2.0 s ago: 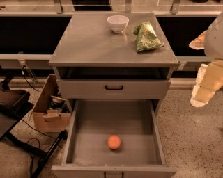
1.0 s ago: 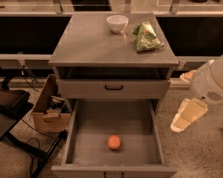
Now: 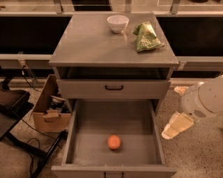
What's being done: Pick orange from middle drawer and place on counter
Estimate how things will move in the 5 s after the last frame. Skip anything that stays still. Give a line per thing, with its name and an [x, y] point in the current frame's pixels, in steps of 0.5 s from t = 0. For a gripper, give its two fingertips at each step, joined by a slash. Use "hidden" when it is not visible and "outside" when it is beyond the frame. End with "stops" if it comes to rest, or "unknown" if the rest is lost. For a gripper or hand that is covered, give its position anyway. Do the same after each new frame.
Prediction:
orange: [114, 142] [114, 142] [114, 142] [114, 142] [114, 142] [114, 142] [114, 143] [113, 147] stops
robot gripper: [164, 136]/[175, 89] [148, 140]/[160, 97] [128, 144]/[140, 108] [116, 148]/[128, 116] [104, 153]/[116, 124] [102, 157]/[113, 130] [102, 155]/[112, 131] [103, 150]/[108, 136] [103, 149]/[107, 138] stops

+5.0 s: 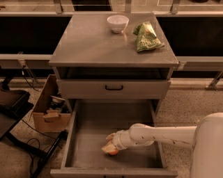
orange: [113, 148] [112, 148] [112, 148] [112, 148] [112, 148] [112, 146] [112, 146] [112, 144] [111, 141] [110, 117] [112, 95]
robot gripper: [103, 149]/[107, 138] [102, 152]/[108, 136] [101, 158]/[114, 130] [102, 158]/[114, 130] [104, 159]/[116, 131] [104, 156]/[112, 136] [104, 154]/[110, 137] [104, 151]/[110, 136] [103, 148]/[108, 132] [100, 123]/[108, 107] [100, 98]/[107, 85]

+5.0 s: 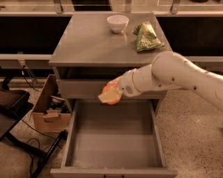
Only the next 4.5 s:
orange: [112, 95] [116, 76] [117, 71] [118, 55] [108, 46] [99, 41] [98, 34] [97, 34] [101, 38] [104, 42]
robot gripper: [100, 98]/[107, 85] [103, 78]/[112, 67] [104, 73]/[112, 62] [105, 56]/[114, 46] [97, 46]/[105, 37] [89, 41]/[96, 32] [89, 33]/[96, 25] [88, 33]/[96, 25] [87, 36]/[101, 23] [86, 38]/[106, 22]

